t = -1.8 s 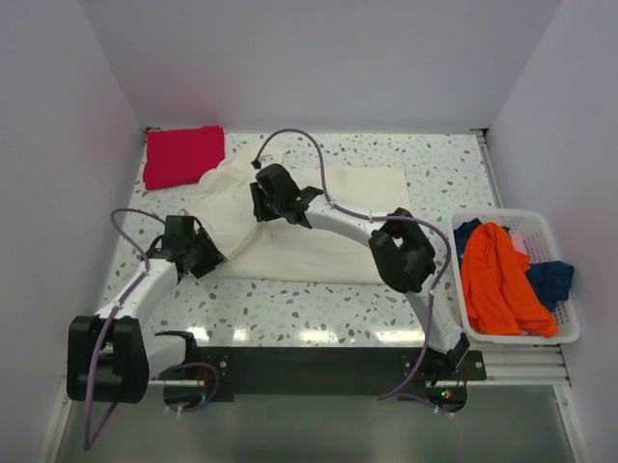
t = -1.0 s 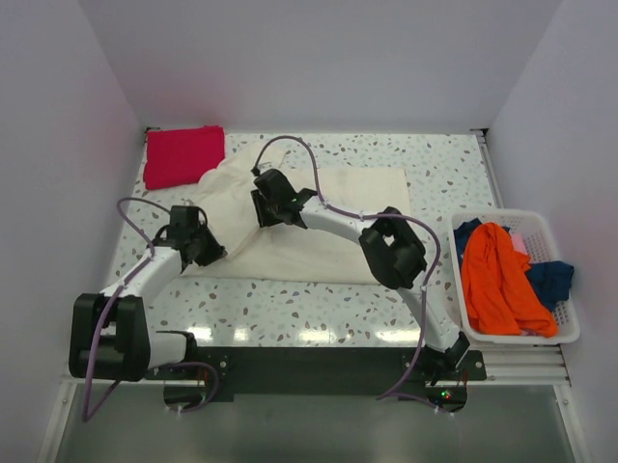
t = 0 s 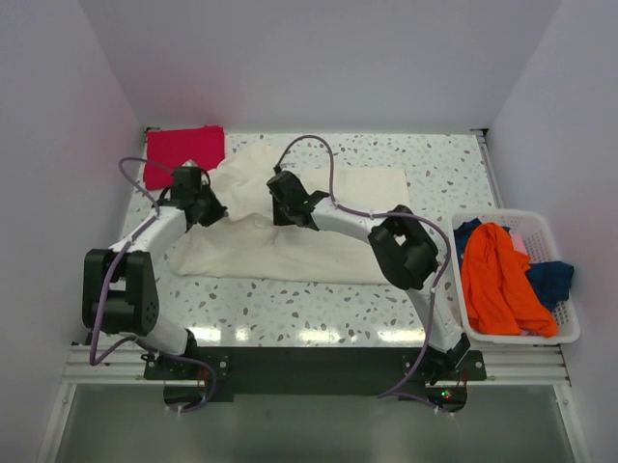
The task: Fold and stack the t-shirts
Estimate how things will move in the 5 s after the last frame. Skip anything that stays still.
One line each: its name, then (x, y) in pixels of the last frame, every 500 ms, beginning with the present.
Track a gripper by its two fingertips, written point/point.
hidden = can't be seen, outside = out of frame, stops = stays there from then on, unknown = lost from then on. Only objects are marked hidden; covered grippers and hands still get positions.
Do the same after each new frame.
cream t-shirt: (295, 222) (295, 222) (295, 222) (295, 222) (295, 222) (284, 228) stops
robot's left gripper: (226, 214)/(226, 214) (229, 210)/(229, 210) (227, 206)/(235, 201) (199, 226)/(211, 216) (194, 263)/(203, 253) (172, 262)/(179, 252) stops
robot's right gripper: (278, 217)/(279, 217) (282, 217)/(282, 217) (281, 214)/(291, 214) (305, 218)/(323, 218) (329, 254)/(347, 253) (336, 265)/(353, 264) (303, 255)/(316, 251) (283, 257)/(294, 251) (288, 261)/(296, 256) (294, 260)/(294, 260) (297, 255)/(297, 255)

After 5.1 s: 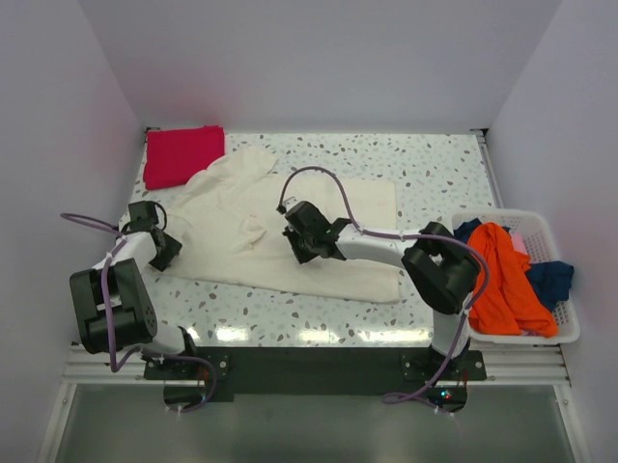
robot's left gripper: (168, 264)/(176, 254) (167, 265)/(178, 252) (174, 242)/(192, 227) (233, 239)/(252, 232) (240, 236)/(258, 233) (242, 238)/(257, 237) (245, 242)/(254, 241) (250, 239)/(250, 239) (250, 239)/(250, 239) (247, 232)/(247, 232) (239, 230)/(250, 230)
robot's right gripper: (298, 254)/(298, 254) (299, 253)/(304, 250) (337, 235)/(347, 233) (391, 256)/(401, 256) (391, 265)/(400, 266) (390, 266)/(398, 266) (390, 266)/(398, 266) (393, 266)/(399, 267) (396, 268)/(396, 268) (398, 265)/(398, 266) (400, 264)/(400, 264)

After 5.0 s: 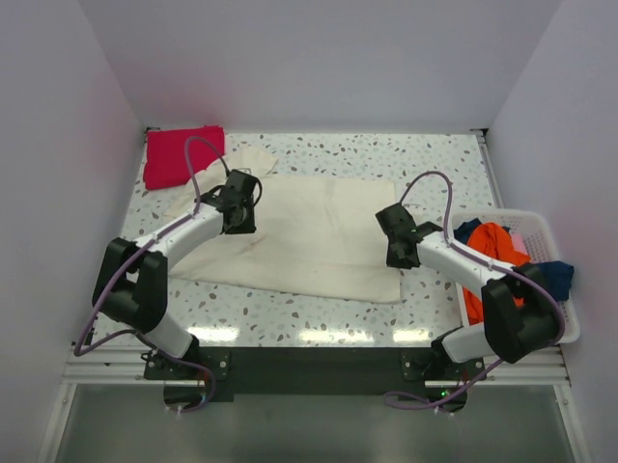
robot's left gripper: (240, 230)/(249, 230) (243, 239)/(256, 239) (251, 239)/(251, 239) (246, 229)/(246, 229) (242, 227)/(242, 227) (242, 228)/(242, 228) (228, 226)/(248, 224) (219, 249)/(228, 245) (219, 264)/(226, 259) (222, 272)/(233, 262) (213, 230)/(232, 216)
robot's right gripper: (400, 264)/(400, 264) (399, 263)/(400, 263) (398, 264)/(398, 264) (398, 263)/(398, 263) (401, 256)/(401, 256) (401, 252)/(401, 252) (392, 248)/(410, 251) (350, 262)/(369, 261) (353, 281)/(372, 281) (370, 280)/(389, 283) (380, 279)/(399, 283)

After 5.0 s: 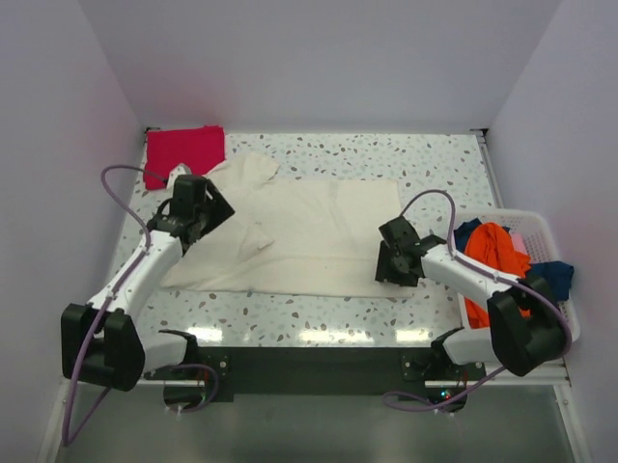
cream t-shirt: (286, 233) (286, 233) (286, 233) (286, 233) (286, 233) (286, 233) (286, 233) (286, 233) (286, 233) (287, 237) (286, 246)
robot's left gripper: (212, 224)/(231, 209) (206, 159)/(228, 153) (214, 170)/(234, 168) (226, 162)/(227, 162) (226, 165)/(226, 165) (228, 164)/(228, 164) (228, 164)/(228, 164) (228, 163)/(228, 163) (219, 152)/(219, 152) (214, 167)/(214, 167) (205, 187)/(205, 187)
robot's right gripper: (380, 280)/(399, 283) (363, 226)/(382, 230) (356, 220)/(374, 223) (356, 219)/(374, 222) (376, 197)/(392, 202) (393, 183)/(404, 187) (391, 178)/(400, 181) (394, 180)/(394, 181) (398, 177)/(398, 177) (404, 190)/(405, 190) (408, 210)/(408, 210)

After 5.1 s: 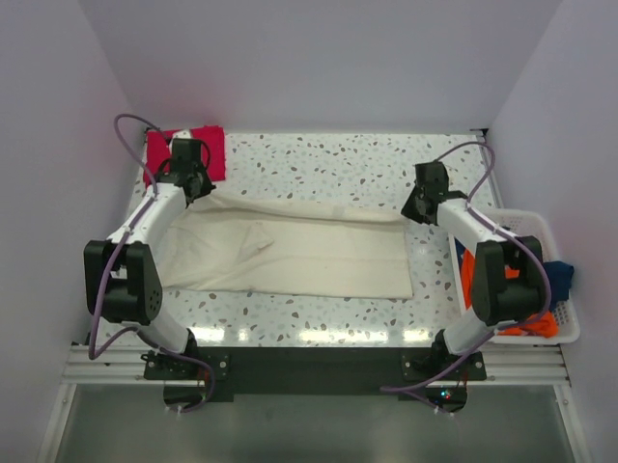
robot's left gripper: (203, 189)/(203, 189) (200, 204)/(200, 204) (203, 214)/(203, 214) (202, 216)/(202, 216) (206, 234)/(206, 234) (205, 240)/(205, 240) (204, 241)/(205, 240) (205, 236)/(206, 235) (206, 236)/(207, 235) (206, 236)/(207, 235) (209, 239)/(214, 236)
robot's right gripper: (408, 214)/(408, 214) (409, 226)/(409, 226) (410, 231)/(411, 231) (412, 232)/(412, 232) (409, 247)/(410, 247) (405, 245)/(412, 249) (393, 234)/(401, 238) (396, 217)/(404, 221) (399, 225)/(407, 228) (408, 224)/(408, 224) (406, 221)/(412, 224)

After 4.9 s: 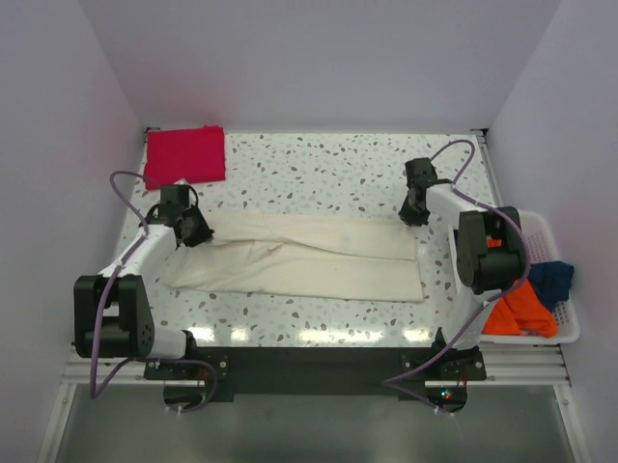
cream t-shirt: (294, 256) (294, 256) (293, 255) (294, 252) (300, 252) (305, 253) (306, 254) (306, 254) (306, 254) (304, 247) (304, 248)
robot's left gripper: (210, 237)/(212, 236) (206, 243)/(214, 238) (209, 244)/(211, 242) (211, 241)/(211, 241) (235, 206)/(235, 206) (274, 170)/(278, 169) (292, 163)/(310, 159) (273, 179)/(286, 174) (269, 222)/(280, 219) (276, 209)/(288, 207) (264, 229)/(280, 226)
robot's right gripper: (409, 222)/(411, 223) (386, 214)/(393, 217) (352, 226)/(359, 226) (362, 238)/(370, 238) (360, 266)/(368, 268) (307, 293)/(314, 293) (292, 275)/(302, 273) (330, 250)/(341, 249) (341, 294)/(352, 292) (335, 311)/(345, 309) (342, 224)/(353, 227)

